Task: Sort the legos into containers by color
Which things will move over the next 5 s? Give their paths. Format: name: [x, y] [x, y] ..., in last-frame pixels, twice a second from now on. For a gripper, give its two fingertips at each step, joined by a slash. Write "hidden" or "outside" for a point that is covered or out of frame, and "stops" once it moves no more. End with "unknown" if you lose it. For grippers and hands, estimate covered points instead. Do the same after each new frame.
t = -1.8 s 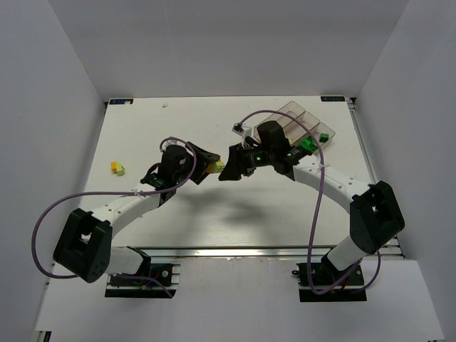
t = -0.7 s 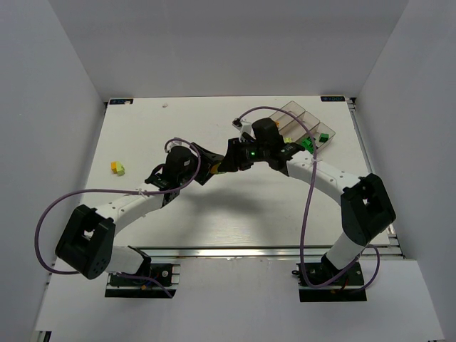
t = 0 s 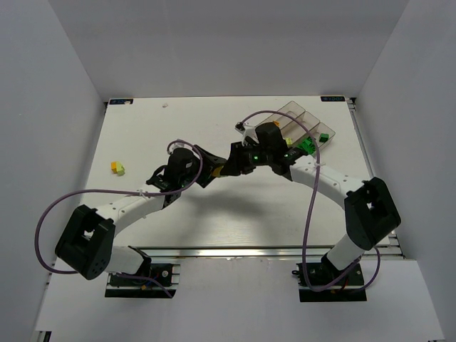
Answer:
rounded orange lego: [216, 171] [217, 168] [215, 169] [213, 170] [214, 170] [216, 170] [220, 167] [239, 146] [258, 128] [268, 119] [271, 124]
small lime lego: [224, 172] [227, 182] hidden hidden hidden hidden [285, 146] stops
robot's left gripper: [216, 172]/[224, 159] [213, 171]/[221, 158] [210, 173]/[219, 160] [209, 174]/[217, 162] [209, 174]/[218, 162] [211, 173]/[220, 162] [215, 171]/[225, 161] [236, 145]/[249, 138] [255, 124]/[268, 120] [261, 116]/[274, 111] [263, 119]/[276, 116]
robot's right gripper: [220, 173]/[226, 171] [226, 181]/[231, 179] [265, 151]/[271, 148] [287, 128]/[294, 125] [287, 130]/[294, 127] [287, 131]/[295, 128] [288, 133]/[299, 130] [291, 139]/[299, 124] [289, 147]/[293, 139] [290, 150]/[293, 142] [291, 149]/[296, 142]

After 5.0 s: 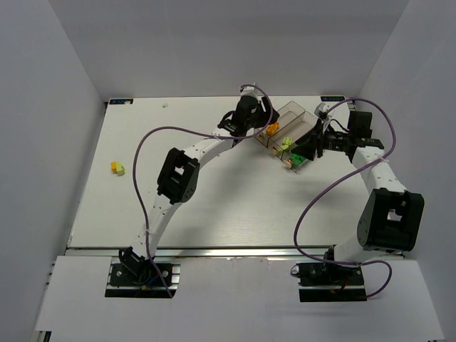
orange lego brick: [115, 167] [115, 167] [115, 167] [115, 167] hidden hidden hidden [115, 167] [116, 167] [129, 172] [182, 176]
lime lego brick: [120, 169] [120, 169] [120, 169] [120, 169] hidden hidden [120, 169] [120, 169] [121, 169] [134, 173] [186, 175]
robot's left gripper: [263, 117]/[277, 114] [262, 120]/[276, 117] [259, 120]/[277, 116] [214, 121]/[235, 117] [146, 172]/[161, 160] [115, 189]/[132, 173] [107, 181]/[127, 170] [107, 169]/[126, 162] [111, 170]/[126, 165] [125, 171]/[135, 165] [191, 177]/[196, 169]
robot's right gripper: [291, 150]/[295, 142] [291, 151]/[296, 142] [291, 151]/[296, 142] [291, 152]/[297, 134] [266, 169]/[265, 155] [252, 178]/[253, 164] [250, 178]/[252, 164] [250, 179]/[251, 164] [250, 179]/[251, 165] [249, 177]/[251, 166] [232, 175]/[239, 170]

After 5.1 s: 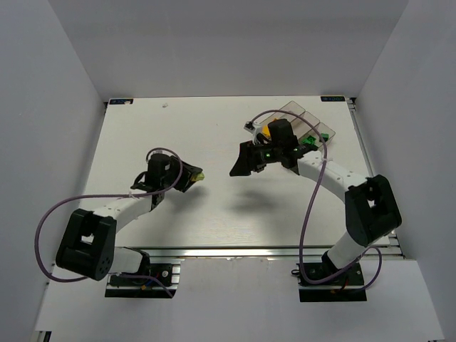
orange lego brick: [195, 177] [216, 175] [221, 173] [220, 170] [221, 169] [221, 169] [228, 163] [235, 151] [232, 149] [232, 151] [233, 153]
lime lego brick: [199, 176] [220, 173] hidden hidden hidden hidden [231, 160] [239, 147] [237, 144] [237, 147] [237, 149]
robot's left gripper: [195, 178]/[200, 169] [220, 177]/[222, 166] [225, 171]/[225, 160] [226, 172]/[226, 161] [227, 172]/[227, 161] [225, 177]/[226, 160] [214, 169]/[216, 151] [216, 162]/[223, 157] [224, 156]/[229, 157] [232, 157]/[234, 156] [235, 161]/[236, 158]
robot's right gripper: [230, 173]/[239, 169] [222, 170]/[233, 167] [225, 172]/[237, 168] [220, 172]/[232, 169] [222, 170]/[229, 168] [222, 169]/[229, 166] [239, 158]/[244, 156] [240, 147]/[243, 146] [239, 147]/[240, 148] [239, 149]/[239, 151] [239, 150]/[240, 152]

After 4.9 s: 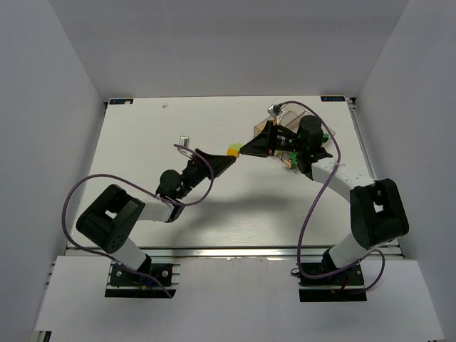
orange lego brick: [233, 152] [233, 155] [234, 157] [234, 159] [233, 161] [233, 161] [233, 159] [233, 157] [235, 157] [236, 160] [234, 164]
lime lego brick: [237, 148] [237, 152] [236, 154] [236, 155] [236, 156] [236, 156] [235, 154] [235, 153] [237, 153] [252, 142] [270, 129]
robot's left gripper: [234, 158]/[235, 157] [236, 162]/[236, 158] [235, 162]/[236, 159] [235, 162]/[236, 159] [233, 164]/[234, 156] [233, 164]/[234, 157] [237, 162]/[237, 157] [238, 161]/[238, 158] [239, 160]/[239, 157] [240, 163]/[240, 160] [238, 169]/[238, 166]
robot's right gripper: [239, 149]/[240, 151] [239, 153]/[240, 154] [238, 156]/[240, 156] [238, 156]/[240, 157] [238, 157]/[239, 158] [238, 157]/[239, 158] [238, 155]/[239, 157] [239, 154]/[240, 156] [241, 152]/[241, 154] [253, 142]/[253, 144] [269, 119]/[273, 118]

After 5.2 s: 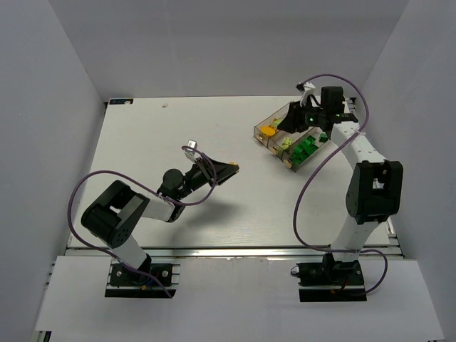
orange lego brick: [234, 166] [237, 159] [244, 149] [263, 132] [269, 128] [273, 124] [279, 124] [282, 125] stops
lime lego brick: [278, 123] [284, 137] [284, 144] [278, 144] stops
robot's left gripper: [238, 169]/[238, 167] [239, 167]/[240, 165] [248, 148]/[249, 148] [266, 133]/[270, 131] [265, 123]/[271, 122] [264, 119]/[272, 119] [257, 120]/[271, 120] [245, 125]/[265, 126] [214, 132]/[237, 132] [191, 148]/[214, 146] [189, 153]/[212, 150]
robot's right gripper: [278, 127]/[283, 125] [289, 141]/[295, 138] [286, 141]/[299, 134] [305, 133]/[316, 124] [300, 143]/[301, 142] [302, 145]/[303, 143] [302, 146]/[304, 143] [300, 149]/[307, 138] [307, 132]/[321, 121] [314, 128]/[332, 119] [316, 133]/[335, 128]

